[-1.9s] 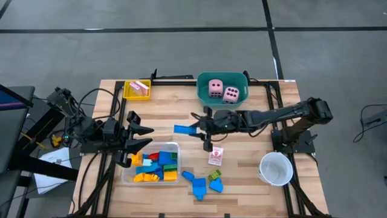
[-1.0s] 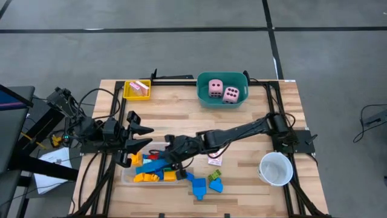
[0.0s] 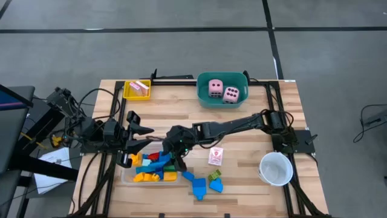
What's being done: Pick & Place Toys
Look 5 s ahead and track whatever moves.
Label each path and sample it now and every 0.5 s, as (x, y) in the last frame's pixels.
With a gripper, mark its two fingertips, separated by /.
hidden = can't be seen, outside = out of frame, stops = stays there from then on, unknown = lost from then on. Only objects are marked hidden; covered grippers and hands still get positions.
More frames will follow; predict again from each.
robot's right gripper: (163, 166)/(162, 156) (164, 158)/(163, 150) (177, 149)/(176, 139) (200, 156)/(201, 146) (216, 156)/(219, 147) (227, 158)/(220, 150) (220, 165)/(212, 161) (218, 165)/(210, 160) (218, 163)/(210, 158) (219, 163)/(212, 157) (220, 162)/(213, 155)

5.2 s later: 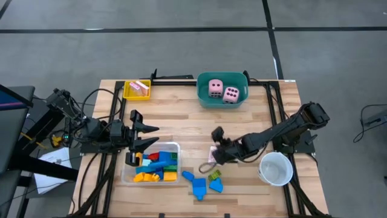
pink playing card box: (216, 156) (216, 156) (216, 156) (216, 156) (216, 156) (216, 156) (214, 156) (212, 155) (208, 154) stops
robot's right gripper: (216, 147)/(212, 139) (213, 145)/(207, 131) (214, 145)/(207, 133) (226, 161)/(212, 158) (222, 161)/(208, 158) (222, 160)/(208, 156) (221, 159)/(207, 155) (217, 157)/(205, 150) (212, 159)/(200, 153) (210, 160)/(197, 153) (214, 159)/(201, 152)

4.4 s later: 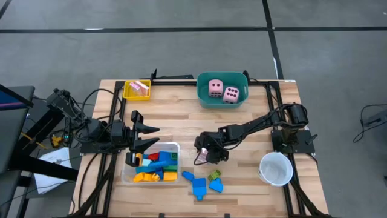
pink playing card box: (206, 154) (206, 154) (206, 154) (204, 154) (205, 156) (205, 157) (206, 157) (209, 156) (207, 157) (200, 150) (198, 152)
robot's left gripper: (159, 129)/(159, 138) (159, 129)/(159, 138) (159, 129)/(159, 138) (159, 129)/(159, 138) (159, 130)/(159, 138) (159, 130)/(159, 138) (159, 130)/(159, 138) (159, 130)/(159, 138) (159, 130)/(159, 139) (174, 135)/(175, 145) (194, 141)/(193, 159)
robot's right gripper: (210, 160)/(197, 153) (214, 159)/(201, 152) (211, 159)/(199, 151) (210, 160)/(197, 153) (210, 160)/(197, 153) (211, 160)/(199, 154) (211, 160)/(201, 154) (216, 160)/(206, 154) (215, 160)/(205, 157) (210, 151)/(197, 151) (209, 153)/(196, 154)

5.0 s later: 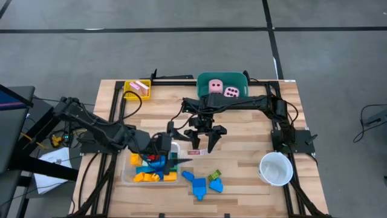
pink playing card box: (198, 152) (196, 152) (194, 152) (192, 151) (184, 158) (171, 148) (157, 127) (142, 98) (139, 88) stops
robot's left gripper: (193, 140)/(192, 158) (195, 143)/(195, 158) (195, 145)/(194, 155) (194, 148)/(194, 152) (190, 157)/(190, 160) (167, 152)/(167, 155) (155, 127)/(156, 129) (146, 94)/(148, 94) (127, 83)/(129, 82) (128, 90)/(130, 88) (129, 90)/(131, 88)
robot's right gripper: (209, 153)/(196, 154) (206, 153)/(193, 153) (204, 152)/(191, 153) (204, 154)/(191, 155) (198, 149)/(187, 147) (206, 151)/(197, 148) (223, 164)/(215, 159) (226, 175)/(219, 171) (226, 176)/(219, 172) (227, 174)/(219, 171) (226, 170)/(219, 167)

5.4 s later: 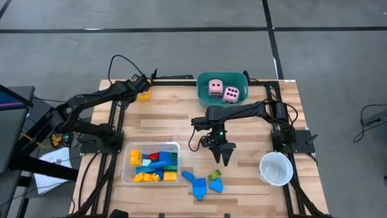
robot's left gripper: (130, 89)/(131, 87) (129, 88)/(130, 86) (130, 89)/(132, 87) (131, 89)/(134, 85) (134, 84)/(138, 77) (135, 64)/(141, 61) (144, 66)/(148, 67) (154, 79)/(154, 84) (158, 82)/(157, 89) (156, 86)/(153, 94) (153, 89)/(150, 97)
robot's right gripper: (226, 166)/(218, 164) (225, 164)/(217, 161) (225, 164)/(217, 161) (224, 164)/(217, 161) (224, 164)/(217, 161) (222, 159)/(211, 158) (210, 119)/(200, 100) (238, 116)/(234, 99) (228, 153)/(216, 136) (233, 165)/(214, 153) (237, 125)/(236, 111)

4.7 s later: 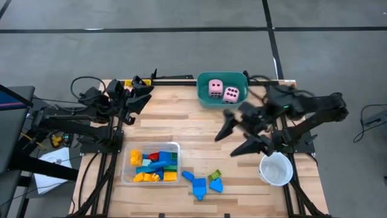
robot's left gripper: (154, 87)/(151, 95) (153, 88)/(151, 96) (153, 87)/(151, 95) (153, 91)/(150, 99) (155, 91)/(152, 99) (160, 94)/(158, 102) stops
robot's right gripper: (231, 157)/(215, 143) (244, 121)/(246, 109) (240, 147)/(241, 133) (240, 165)/(237, 151) (235, 171)/(229, 159) (231, 177)/(222, 166) (220, 176)/(211, 166) stops

